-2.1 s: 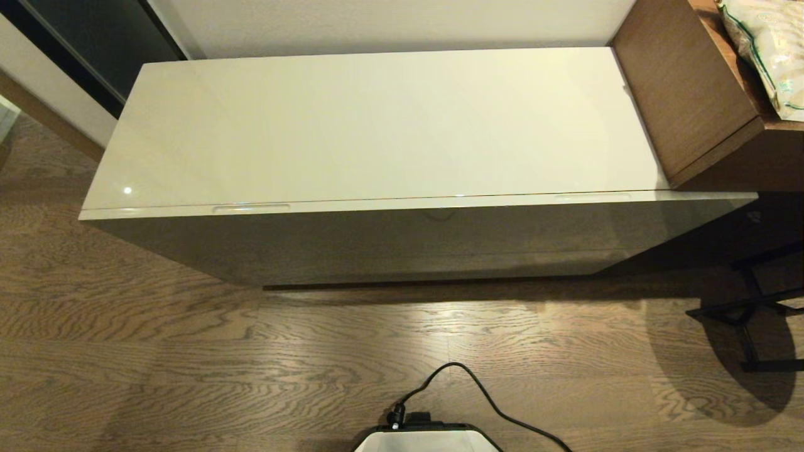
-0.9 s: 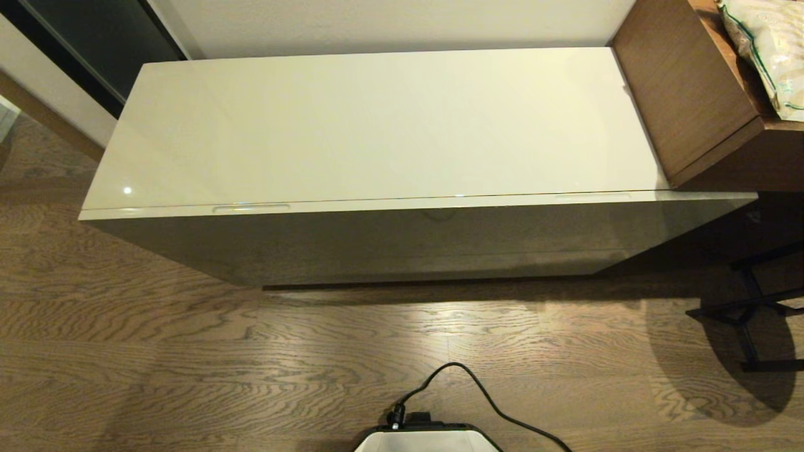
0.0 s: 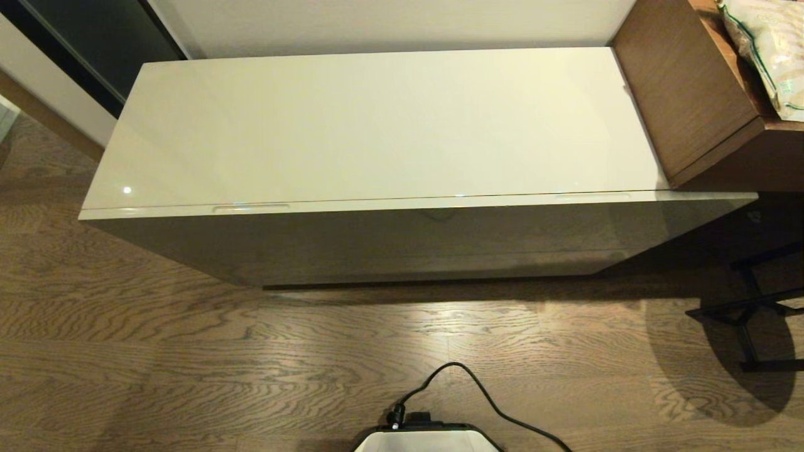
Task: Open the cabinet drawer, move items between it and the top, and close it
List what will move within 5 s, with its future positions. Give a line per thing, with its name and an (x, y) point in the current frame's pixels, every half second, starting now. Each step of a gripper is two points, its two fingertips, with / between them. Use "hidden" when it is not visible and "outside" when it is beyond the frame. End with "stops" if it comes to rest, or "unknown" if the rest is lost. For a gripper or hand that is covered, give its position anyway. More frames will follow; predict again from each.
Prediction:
glossy cabinet drawer: (421, 222) (421, 222) (421, 222) (421, 222) (421, 222) (421, 222) (421, 222) (421, 222) (421, 225) (418, 245) (418, 267)
wrapped white slippers: hidden hidden hidden hidden hidden hidden hidden hidden hidden (522, 201) (534, 234)
robot's right gripper: outside outside (658, 136)/(659, 137) (609, 166)/(610, 167) (602, 199)/(603, 200) (597, 200)/(599, 202) (609, 185)/(610, 186) (597, 190)/(598, 191) (591, 220)/(592, 221) (602, 265)/(603, 266) (646, 316)/(648, 317)

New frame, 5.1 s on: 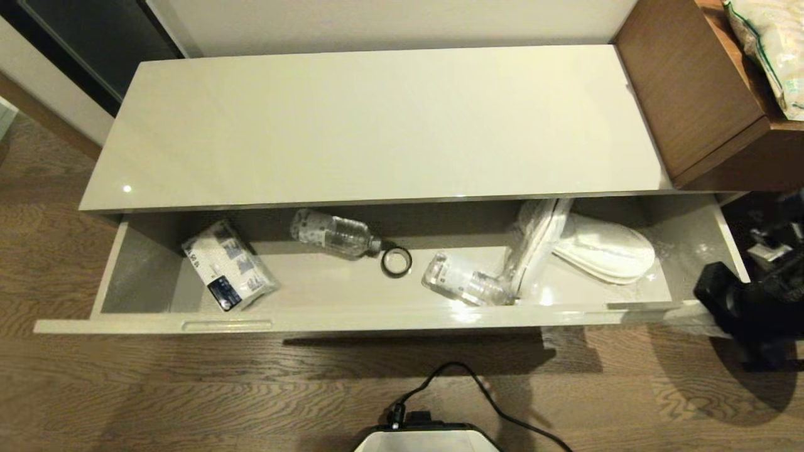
glossy cabinet drawer: (418, 270) (420, 296) (420, 305) stops
wrapped white slippers: (535, 239) (548, 273) (551, 285) (551, 285) (551, 285) (551, 285) (551, 285) (552, 285) (557, 275) (572, 251) (613, 224)
water bottle with blue label: (334, 235) (317, 309) (309, 344) stops
robot's right gripper: (658, 324)/(659, 326) (770, 412)/(772, 414) (787, 396)/(788, 398) (776, 372)/(777, 374) (676, 295)/(677, 296) (590, 243)/(605, 255) (564, 227)/(597, 250) (541, 257)/(583, 282) (544, 269)/(568, 283) (570, 233)/(577, 238) (604, 209)/(613, 216)

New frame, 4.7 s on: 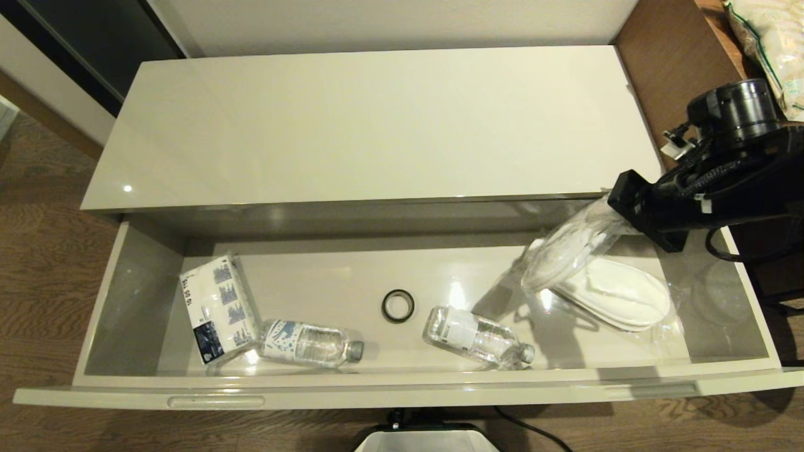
wrapped white slippers: (582, 239) (637, 208) (632, 131) (619, 121) (607, 110) (608, 110) (606, 119) (603, 129) (602, 136) stops
robot's right gripper: (585, 221)/(593, 227) (635, 194)/(644, 202) (643, 111)/(649, 121) (629, 84)/(637, 90) (599, 96)/(627, 111) (587, 84)/(633, 109) (612, 46)/(669, 78) (627, 46)/(700, 72) (783, 118)/outside outside outside

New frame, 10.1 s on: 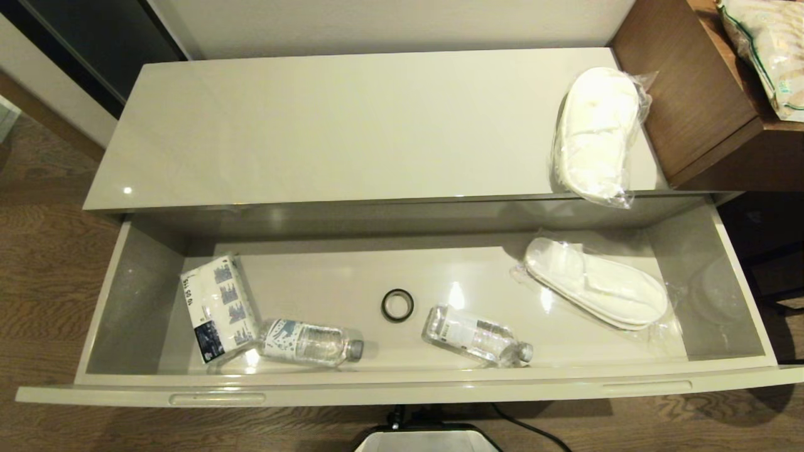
robot's left gripper: outside outside (36, 210)/(40, 210) (210, 266)/(236, 277) (248, 268)/(282, 301) (259, 290)/(290, 336) (268, 289)/(293, 341) (268, 293)/(287, 349) (267, 293)/(285, 346) (276, 290)/(293, 342) (284, 278)/(295, 330)

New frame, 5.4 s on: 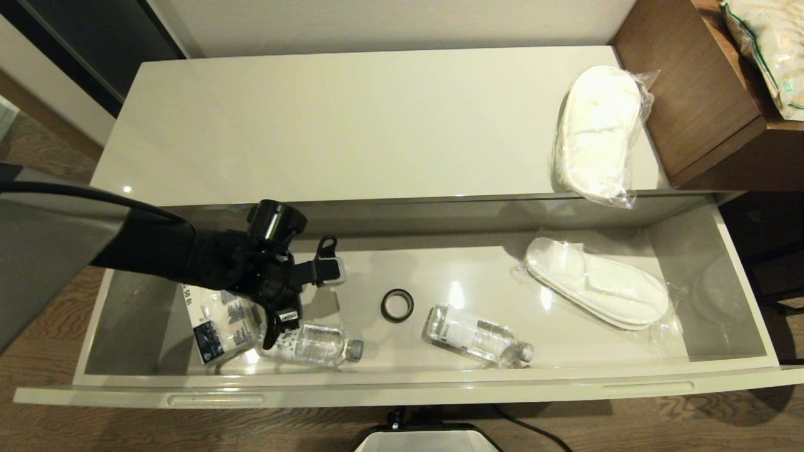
robot's left gripper: (292, 274)/(300, 328) (303, 279)/(308, 334) (315, 283)/(319, 339) (325, 286)/(326, 343) (324, 298)/(320, 357) (310, 309)/(299, 370) (305, 322)/(290, 384) (309, 325)/(298, 386) (314, 326)/(304, 384) (323, 319)/(316, 374) (328, 322)/(321, 376)

